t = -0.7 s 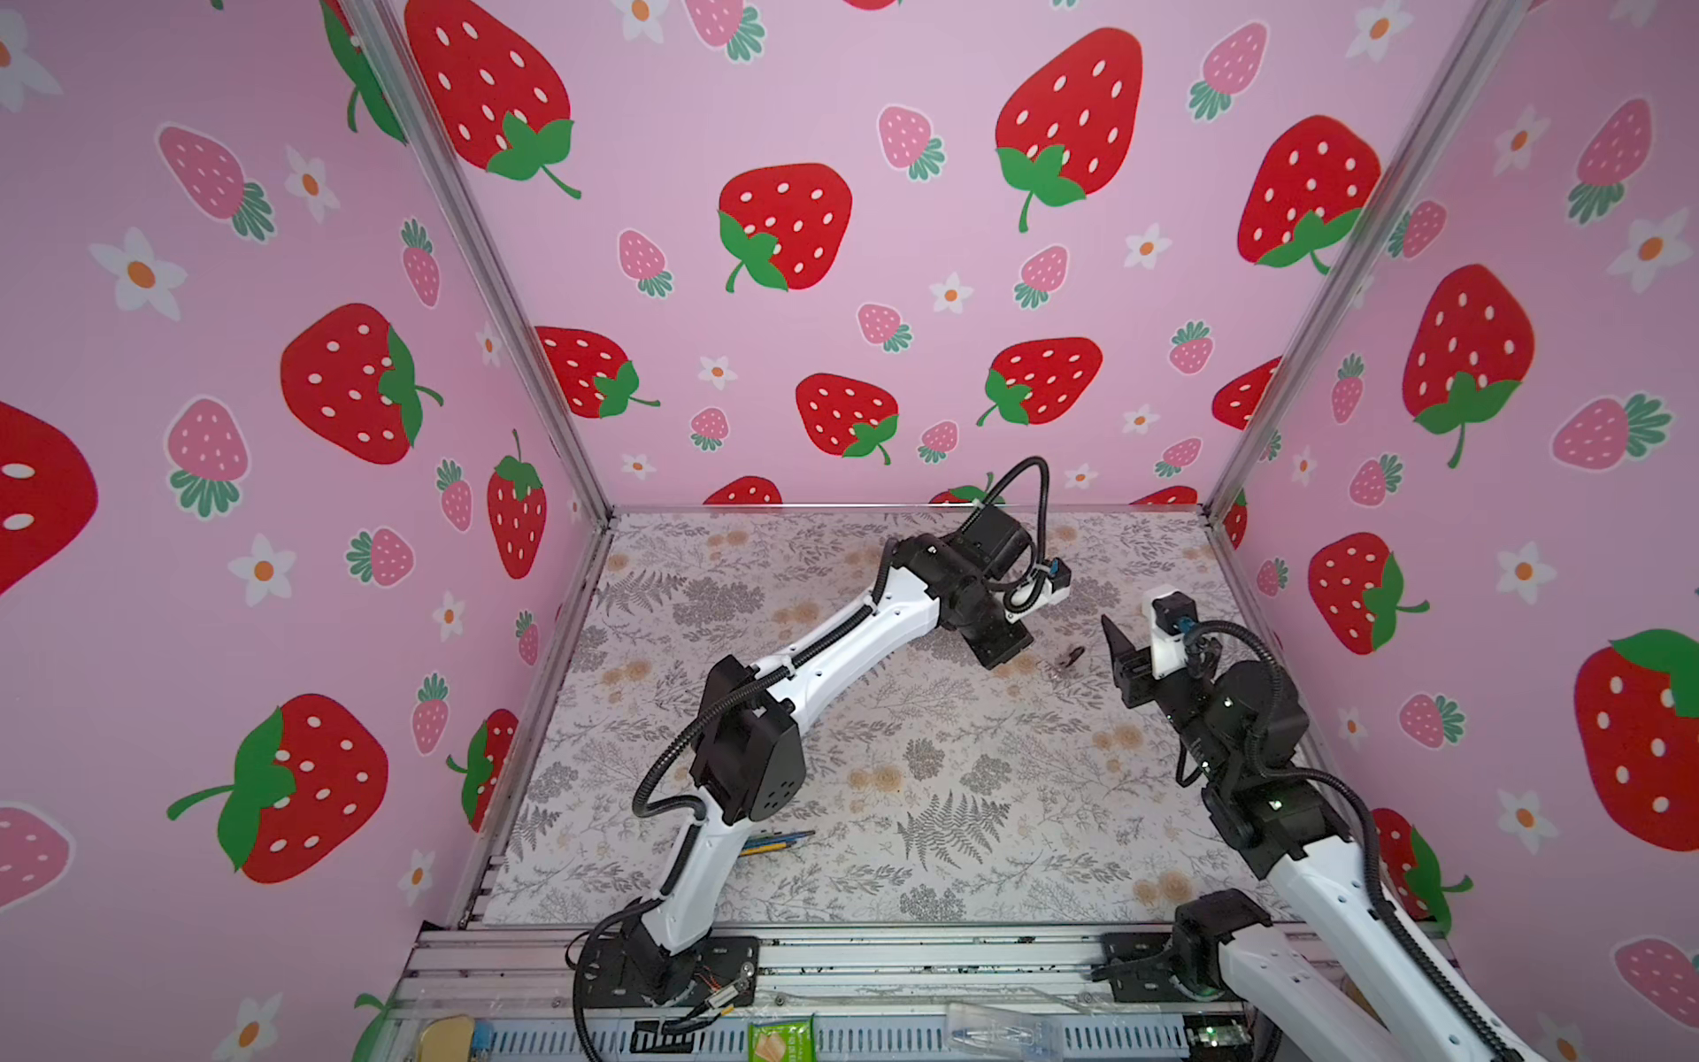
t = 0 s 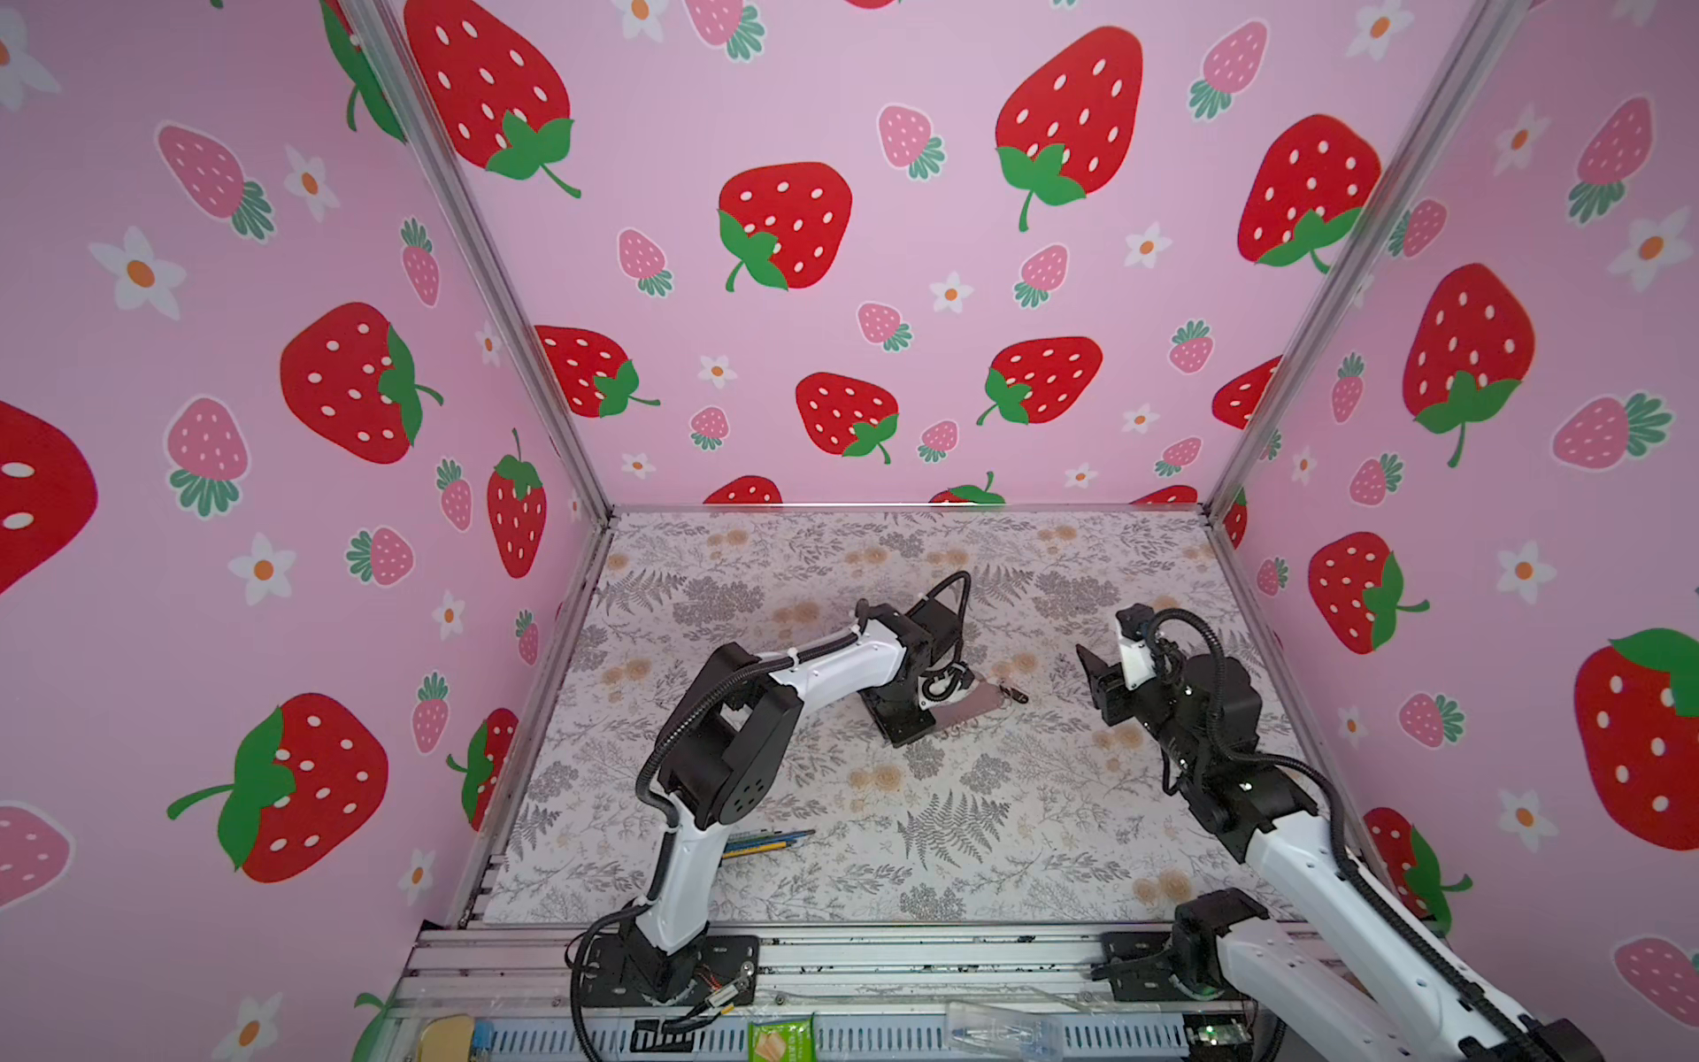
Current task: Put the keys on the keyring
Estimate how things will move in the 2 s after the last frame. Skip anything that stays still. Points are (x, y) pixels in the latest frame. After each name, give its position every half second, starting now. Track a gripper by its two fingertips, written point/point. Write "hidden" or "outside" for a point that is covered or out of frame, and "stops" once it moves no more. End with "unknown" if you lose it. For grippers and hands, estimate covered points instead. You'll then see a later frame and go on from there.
robot's left gripper: (907, 731)/(908, 732) (831, 687)/(847, 700) (669, 661)/(731, 651) stops
robot's right gripper: (1080, 645)/(1116, 632) (1088, 651)/(1135, 640) (1120, 660)/(1188, 662) (1103, 650)/(1168, 646) (1104, 645)/(1168, 642)

